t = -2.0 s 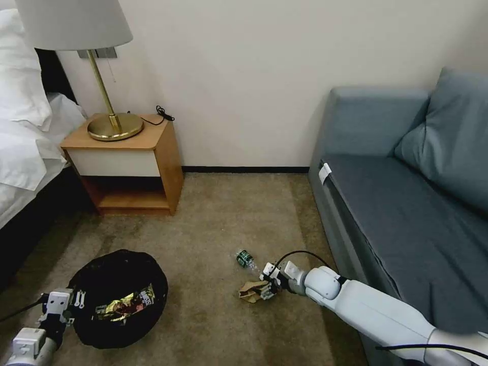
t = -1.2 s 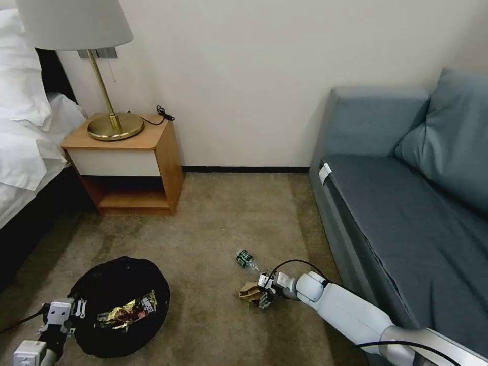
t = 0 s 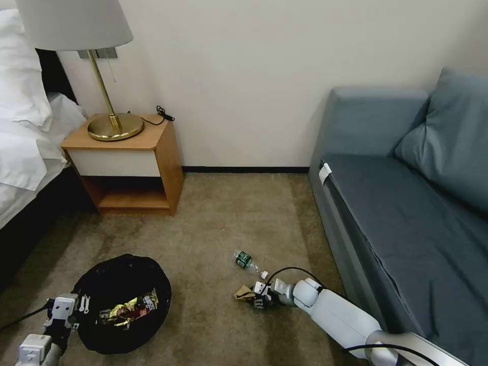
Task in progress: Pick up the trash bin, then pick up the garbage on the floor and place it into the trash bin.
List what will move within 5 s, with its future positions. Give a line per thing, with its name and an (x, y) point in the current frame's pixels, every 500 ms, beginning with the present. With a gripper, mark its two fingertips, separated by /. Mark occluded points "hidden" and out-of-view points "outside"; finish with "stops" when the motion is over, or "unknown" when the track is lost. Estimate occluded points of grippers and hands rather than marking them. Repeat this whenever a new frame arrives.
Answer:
trash bin with black liner: (122, 304) (123, 305) (129, 297) (137, 284) (150, 271) (148, 269) (147, 270) (144, 272) (143, 274) stops
crumpled brown paper: (249, 294) (247, 285) (231, 267) (205, 245) (147, 232) (134, 239) (145, 256) (150, 278) (150, 291) (151, 292) (149, 295)
shiny snack wrapper: (130, 310) (131, 310) (137, 302) (146, 290) (156, 279) (153, 278) (153, 279) (150, 281) (148, 282) stops
robot's left gripper: (88, 283)/(90, 283) (88, 285)/(89, 285) (92, 282)/(94, 282) (105, 263)/(106, 264) (118, 250)/(120, 250) (115, 249)/(116, 249) (116, 249)/(117, 250) (113, 251)/(115, 251) (107, 256)/(109, 256) (114, 253)/(116, 253) (110, 256)/(112, 256)
robot's right gripper: (252, 290)/(248, 303) (249, 289)/(248, 291) (244, 272)/(244, 273) (208, 248)/(208, 248) (149, 236)/(149, 236) (137, 243)/(136, 245) (141, 237)/(129, 254) (152, 236)/(133, 267) (212, 237)/(205, 265) (235, 240)/(230, 264) (247, 243)/(240, 265)

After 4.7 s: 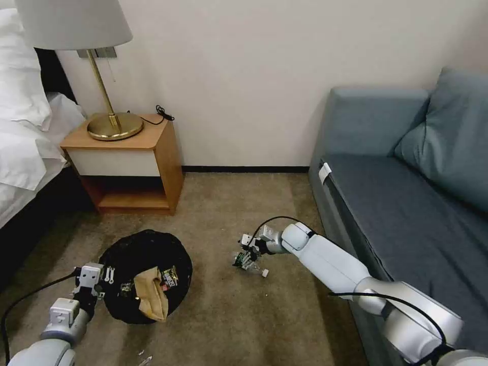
trash bin with black liner: (146, 277) (143, 278) (141, 280) (143, 282) (143, 286) (142, 288) (142, 287) (142, 283) (148, 280) (153, 277) (156, 276)
crumpled brown paper: (151, 294) (148, 295) (146, 297) (149, 299) (148, 302) (148, 305) (148, 303) (150, 299) (156, 298) (162, 296) (164, 295)
plastic bottle with green label: (248, 265) (248, 263) (248, 262) (248, 263) (247, 264) (247, 264) (246, 250) (225, 236) (191, 244) (156, 251) (144, 263)
shiny snack wrapper: (150, 284) (147, 285) (145, 287) (148, 289) (148, 292) (147, 294) (147, 292) (146, 289) (150, 288) (154, 287) (156, 286)
robot's left gripper: (113, 256)/(114, 256) (106, 255)/(108, 255) (108, 257)/(109, 257) (110, 260)/(112, 260) (110, 263)/(112, 263) (110, 265)/(111, 266) (108, 266)/(109, 267) (108, 261)/(110, 262) (118, 257)/(119, 257) (121, 256)/(122, 257) (122, 256)/(124, 256)
robot's right gripper: (241, 242)/(235, 265) (248, 245)/(241, 267) (256, 247)/(247, 267) (259, 263)/(250, 280) (258, 268)/(253, 278) (255, 270)/(252, 275) (259, 255)/(257, 261) (238, 236)/(235, 243) (212, 237)/(209, 246) (158, 258)/(153, 267) (160, 264)/(154, 276)

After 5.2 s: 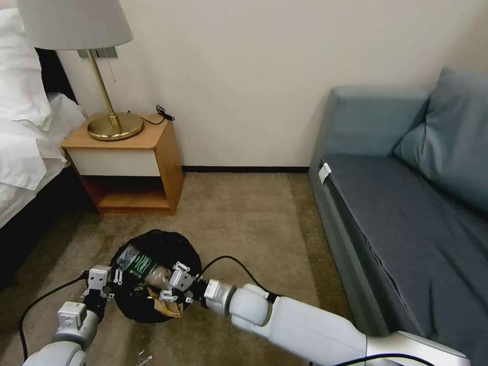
trash bin with black liner: (156, 276) (151, 278) (139, 268) (121, 260) (120, 266) (117, 271) stops
crumpled brown paper: (165, 295) (160, 292) (154, 276) (132, 265) (124, 265) stops
plastic bottle with green label: (144, 268) (162, 265) (165, 262) (145, 257) (134, 276) (132, 273) stops
shiny snack wrapper: (156, 287) (149, 287) (142, 282) (128, 277) hidden hidden hidden hidden hidden hidden hidden
robot's left gripper: (122, 256)/(124, 256) (117, 259)/(119, 259) (107, 260)/(108, 260) (84, 269)/(85, 268) (87, 278)/(88, 277) (81, 284)/(91, 275) (55, 292)/(86, 272) (68, 276)/(111, 276) (48, 256)/(96, 261) (59, 262)/(106, 266) (60, 268)/(106, 271)
robot's right gripper: (161, 265)/(151, 285) (165, 254)/(146, 289) (190, 219)/(168, 253) (226, 215)/(205, 248) (233, 238)/(214, 274) (237, 248)/(219, 285) (240, 237)/(219, 269) (271, 219)/(243, 233) (304, 224)/(274, 228) (311, 230)/(281, 234) (313, 236)/(283, 239)

